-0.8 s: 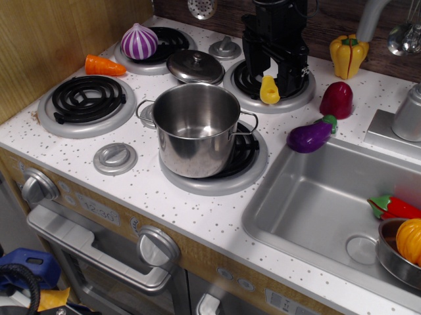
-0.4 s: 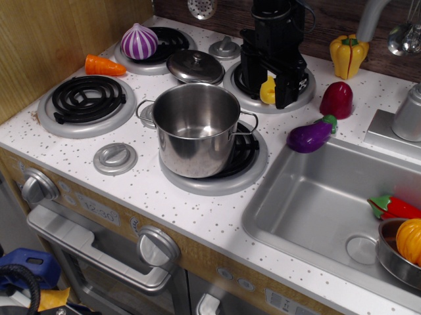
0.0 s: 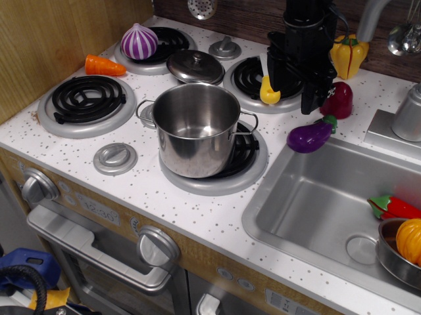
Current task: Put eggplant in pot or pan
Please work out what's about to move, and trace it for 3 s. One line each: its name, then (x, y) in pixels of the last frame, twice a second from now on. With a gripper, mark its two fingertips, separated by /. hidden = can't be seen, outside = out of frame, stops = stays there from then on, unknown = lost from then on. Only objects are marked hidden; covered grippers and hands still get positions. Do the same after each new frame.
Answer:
purple toy eggplant: (312, 135) (312, 135) (312, 135) (307, 132) (284, 79) (235, 62) (205, 121)
black robot gripper: (277, 91)/(307, 114) (296, 105)/(328, 129) (305, 124)/(337, 146) (306, 127)/(327, 141) (285, 78)/(305, 92) (238, 63)/(259, 77) (194, 77)/(224, 106)

